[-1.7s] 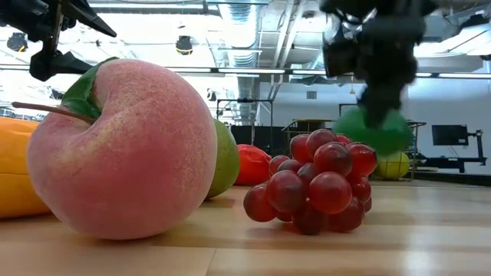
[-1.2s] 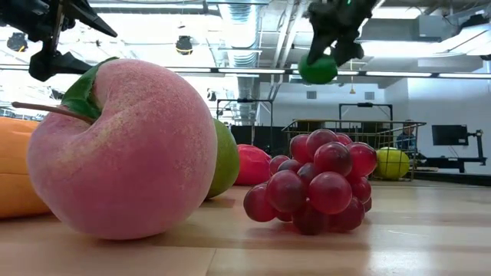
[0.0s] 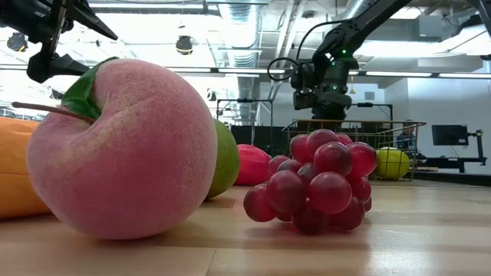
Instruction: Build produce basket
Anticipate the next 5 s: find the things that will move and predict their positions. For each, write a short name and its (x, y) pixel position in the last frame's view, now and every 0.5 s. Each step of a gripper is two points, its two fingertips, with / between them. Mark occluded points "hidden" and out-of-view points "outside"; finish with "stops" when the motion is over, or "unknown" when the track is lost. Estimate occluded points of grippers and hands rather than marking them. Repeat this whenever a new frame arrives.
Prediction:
green pear: (202, 159) (202, 159) (202, 159) (202, 159) (202, 159) (202, 159) (214, 159) (245, 159) (287, 160) hidden hidden
bunch of red grapes: (314, 182) (314, 182) (314, 182) (314, 182) (314, 182) (314, 182) (316, 183) (320, 183) (331, 184) stops
robot's left gripper: (102, 76)/(116, 41) (102, 76)/(117, 41) (102, 76)/(117, 41) (102, 76)/(117, 41) (101, 77)/(114, 41) (101, 77)/(113, 41) (97, 82)/(109, 47) (95, 85)/(107, 52) stops
robot's right gripper: (321, 147)/(317, 151) (320, 148)/(315, 152) (321, 148)/(315, 153) (312, 114)/(310, 122) (279, 30)/(269, 60) outside/(209, 3) (166, 9)/(159, 46) (187, 119)/(177, 131) (238, 152)/(226, 160) (261, 89)/(259, 105) (289, 153)/(278, 155)

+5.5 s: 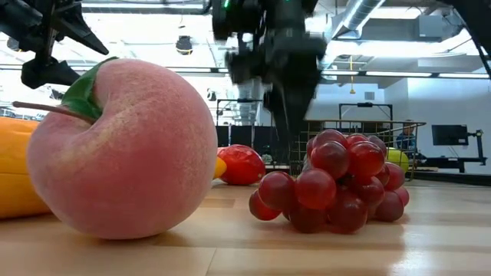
green pear: hidden hidden hidden hidden (366, 161) (368, 159) (392, 159) (369, 145) (345, 132) (331, 124) hidden
robot's right gripper: (297, 135)/(288, 146) (333, 121)/(316, 130) (356, 168)/(333, 170) (332, 127)/(321, 136) (347, 108)/(371, 115) (357, 158)/(369, 158) (362, 169)/(370, 167) (333, 103)/(347, 113) (311, 82)/(328, 89) (312, 133)/(330, 135) (315, 138)/(335, 139)

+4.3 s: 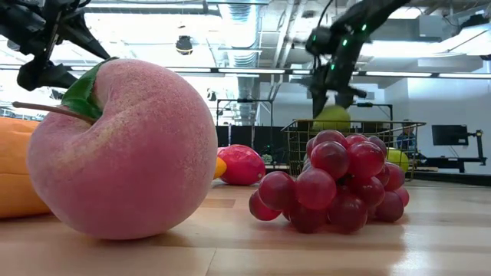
light green round fruit: hidden hidden hidden hidden hidden hidden hidden hidden (226, 83) (254, 103) (289, 129)
red and yellow mango: (239, 165) (239, 165) (239, 165) (239, 165) (239, 165) (239, 165) (239, 165) (242, 165) (255, 164) stops
robot's right gripper: (313, 118)/(330, 121) (312, 137)/(331, 138) (315, 134)/(338, 136) (276, 84)/(297, 100) (193, 97)/(216, 112) (157, 129)/(180, 139) (160, 159)/(184, 165) (168, 156)/(186, 161) (196, 89)/(211, 99) (270, 61)/(283, 70) (292, 114)/(310, 123)

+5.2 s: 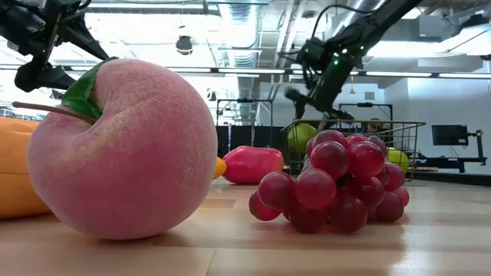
light green round fruit: (303, 139) (303, 148) (302, 157) stops
red and yellow mango: (252, 165) (252, 165) (252, 165) (252, 165) (252, 165) (250, 165) (280, 143) (310, 122) (343, 111) (373, 130) (375, 134)
robot's right gripper: (291, 128)/(310, 137) (288, 133)/(310, 144) (284, 97)/(307, 114) (254, 76)/(263, 94) (250, 122)/(242, 126) (265, 168)/(254, 166) (254, 161)/(252, 161) (279, 75)/(285, 80) (345, 116)/(355, 112) (363, 135)/(381, 131) (365, 136)/(387, 131)

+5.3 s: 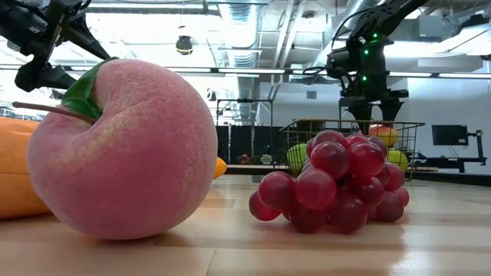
small oblong orange fruit: (196, 167) (196, 167) (196, 167) (198, 167) (201, 167) (203, 162) (258, 93) (307, 88) (329, 120) (331, 134) (335, 146)
robot's right gripper: (365, 136)/(389, 130) (324, 96)/(348, 102) (222, 79)/(245, 100) (183, 132)/(209, 144) (185, 174)/(211, 180) (196, 176)/(210, 179) (237, 76)/(249, 85) (318, 86)/(323, 84) (339, 130)/(337, 126) (339, 132)/(336, 127) (339, 126)/(337, 120)

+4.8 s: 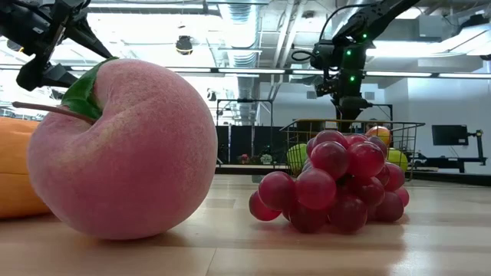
bunch of red grapes: (331, 184) (331, 184) (331, 184) (331, 184) (331, 184) (331, 184) (330, 183) (320, 162) (300, 110) (281, 59) (302, 44)
robot's left gripper: (93, 89)/(112, 61) (92, 91)/(110, 62) (89, 94)/(107, 63) (87, 95)/(102, 64) stops
robot's right gripper: (341, 133)/(338, 127) (306, 90)/(309, 91) (263, 35)/(268, 51) (293, 15)/(282, 52) (420, 69)/(344, 111) (419, 75)/(300, 105) (401, 199)/(294, 183) (353, 202)/(296, 191) (325, 168)/(307, 168) (260, 52)/(257, 61) (285, 40)/(286, 44)

